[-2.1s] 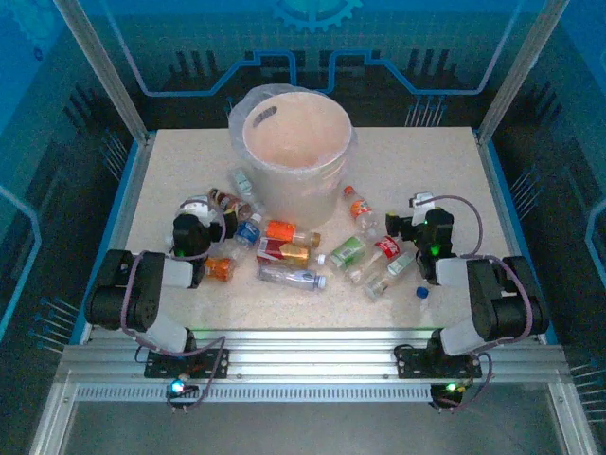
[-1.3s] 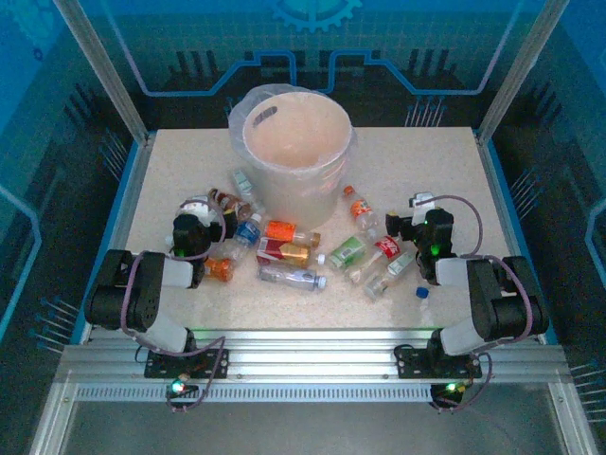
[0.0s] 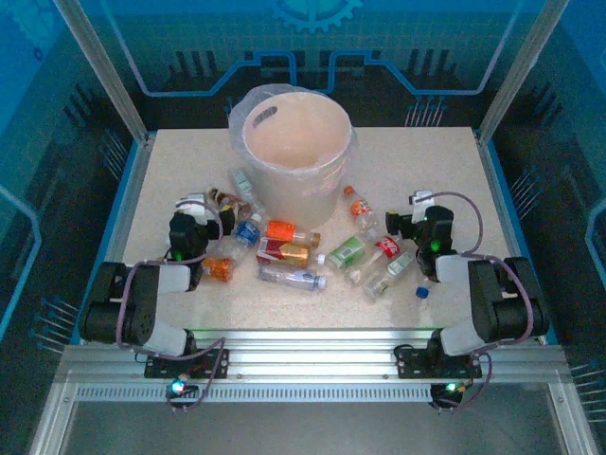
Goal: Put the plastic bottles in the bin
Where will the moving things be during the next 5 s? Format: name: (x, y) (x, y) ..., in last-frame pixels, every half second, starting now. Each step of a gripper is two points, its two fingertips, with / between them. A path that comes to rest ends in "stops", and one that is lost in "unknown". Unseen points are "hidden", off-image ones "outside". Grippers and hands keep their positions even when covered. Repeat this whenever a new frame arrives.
Pepsi bottle with blue cap: (433, 262) (433, 262) (433, 262) (434, 262) (436, 262) (429, 225) (417, 164) (396, 115) (338, 116) (292, 118) hidden
robot's left gripper: (194, 208)/(225, 207) (177, 199)/(211, 196) (163, 197)/(198, 188) (163, 199)/(195, 187) (163, 199)/(195, 187) (164, 200)/(196, 187) (164, 199)/(194, 185) (171, 191)/(198, 175) (183, 194)/(207, 177) (185, 195)/(209, 178) (188, 196)/(212, 179)
robot's right gripper: (393, 211)/(425, 207) (409, 191)/(445, 192) (444, 217)/(481, 231) (429, 248)/(458, 266) (430, 248)/(451, 263) (432, 251)/(446, 261) (441, 200)/(453, 206) (377, 93)/(392, 93) (297, 88)/(309, 84) (280, 126)/(291, 121) (284, 142)/(294, 137)

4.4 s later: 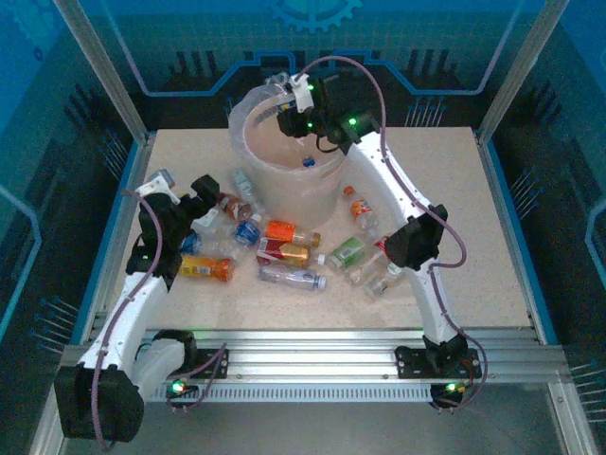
clear bottle with white-green label: (391, 273) (391, 273) (391, 273) (391, 273) (391, 273) (391, 273) (391, 273) (391, 273) (393, 275) (404, 284) (413, 272)
robot's left gripper: (185, 195)/(209, 178) (188, 196)/(212, 179) (189, 195)/(213, 178) (190, 193)/(214, 176) (185, 199)/(210, 181) (177, 204)/(202, 185) stops
robot's right gripper: (281, 120)/(291, 116) (283, 137)/(293, 132) (283, 157)/(303, 146) (279, 150)/(306, 134) (309, 104)/(347, 90) (385, 192)/(425, 196) (395, 259)/(429, 273) (386, 261)/(416, 278) (390, 267)/(415, 281) (392, 278)/(416, 292) (401, 280)/(418, 289)

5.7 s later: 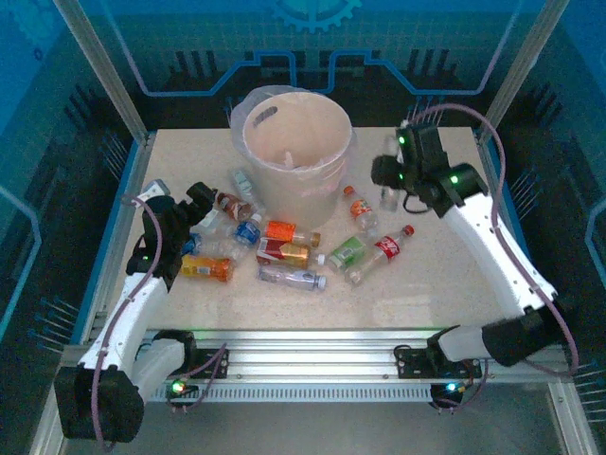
clear bottle with white-green label: (391, 173) (359, 162) (326, 152) (294, 142) hidden hidden hidden hidden hidden hidden hidden
robot's left gripper: (178, 209)/(201, 188) (181, 209)/(205, 188) (182, 209)/(206, 188) (183, 211)/(206, 191) (177, 218)/(201, 195) (171, 239)/(193, 214) (169, 267)/(189, 237) (173, 278)/(192, 248) (179, 276)/(196, 246) (182, 285)/(196, 257) (183, 291)/(193, 266)
robot's right gripper: (381, 169)/(402, 170) (316, 99)/(336, 94) (285, 124)/(302, 117) (284, 151)/(300, 143) (289, 161)/(310, 150) (286, 155)/(315, 140) (307, 115)/(344, 98) (362, 157)/(402, 150) (379, 174)/(419, 173) stops

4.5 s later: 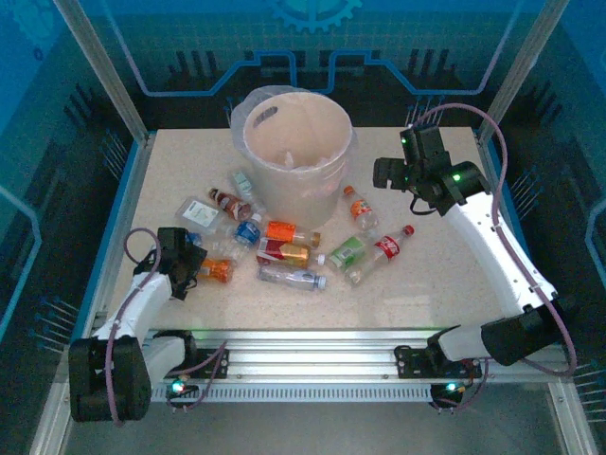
orange and yellow juice bottle: (201, 267) (195, 273) (187, 277) (167, 250) (188, 176) (241, 98) (306, 95) (306, 118) (308, 142) (311, 165) (312, 164)
robot's left gripper: (182, 284)/(196, 257) (183, 291)/(193, 266) (181, 287)/(186, 270) (155, 260)/(160, 244) (161, 177)/(170, 164) (240, 84)/(254, 80) (301, 87)/(316, 90) (303, 113)/(317, 117) (300, 119)/(319, 124) (294, 117)/(324, 125) (285, 108)/(319, 116)
robot's right gripper: (384, 171)/(424, 174) (383, 171)/(422, 174) (381, 171)/(420, 174) (380, 171)/(419, 175) (380, 173)/(418, 178) (384, 180)/(422, 186) (390, 194)/(427, 201) (393, 204)/(430, 212) (395, 215)/(431, 225) (391, 229)/(425, 240) (385, 236)/(416, 251)

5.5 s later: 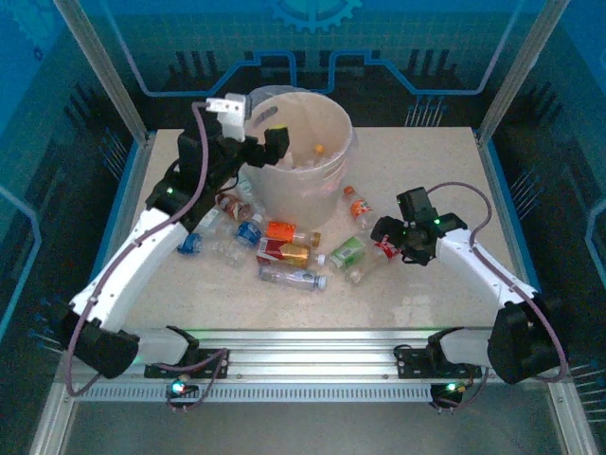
cola bottle with red label: (378, 256) (378, 256) (378, 256) (382, 259) (387, 265) (396, 248) (403, 193) (403, 121) (346, 90) (314, 92) (308, 111)
robot's left gripper: (244, 120)/(282, 127) (189, 160)/(230, 156) (156, 193)/(196, 179) (160, 198)/(198, 182) (161, 197)/(198, 181) (162, 200)/(199, 183) (164, 199)/(200, 182) (164, 203)/(200, 186) (168, 203)/(204, 186) stops
robot's right gripper: (380, 235)/(410, 252) (378, 240)/(408, 257) (379, 241)/(408, 257) (381, 244)/(409, 261) (385, 251)/(404, 262) (394, 240)/(412, 249) (409, 184)/(431, 190) (392, 103)/(418, 102) (328, 66)/(352, 59) (293, 88)/(313, 78) (290, 106)/(307, 97)

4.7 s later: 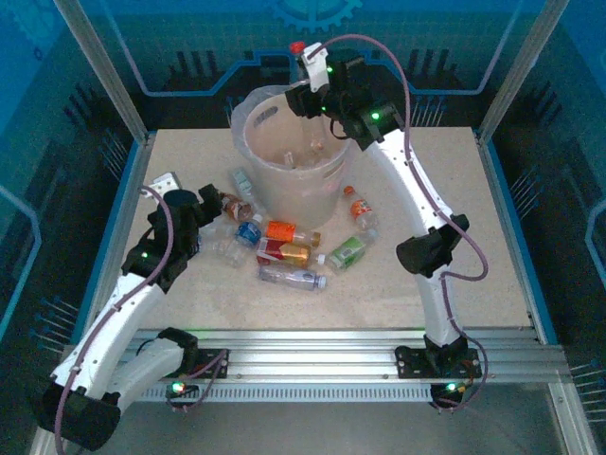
cola bottle with red label: (309, 102) (307, 117) (309, 145) stops
water bottle with blue label: (203, 246) (203, 246) (203, 246) (203, 246) (203, 246) (203, 246) (202, 246) (190, 251) (184, 248) (169, 232) (177, 206)
robot's left gripper: (170, 207)/(205, 190) (169, 207)/(203, 190) (166, 209)/(201, 192) (165, 213)/(200, 195) (167, 246)/(194, 223) (180, 256)/(199, 228) (186, 255)/(199, 231) (186, 263)/(196, 240) (184, 261)/(190, 243) (168, 242)/(176, 225) (170, 212)/(181, 197)
robot's right gripper: (291, 93)/(310, 83) (293, 112)/(310, 103) (290, 120)/(314, 107) (290, 117)/(321, 102) (326, 138)/(364, 129) (355, 172)/(392, 168) (367, 178)/(406, 177) (373, 179)/(411, 179) (376, 180)/(415, 182) (380, 182)/(419, 184) (386, 183)/(424, 187)

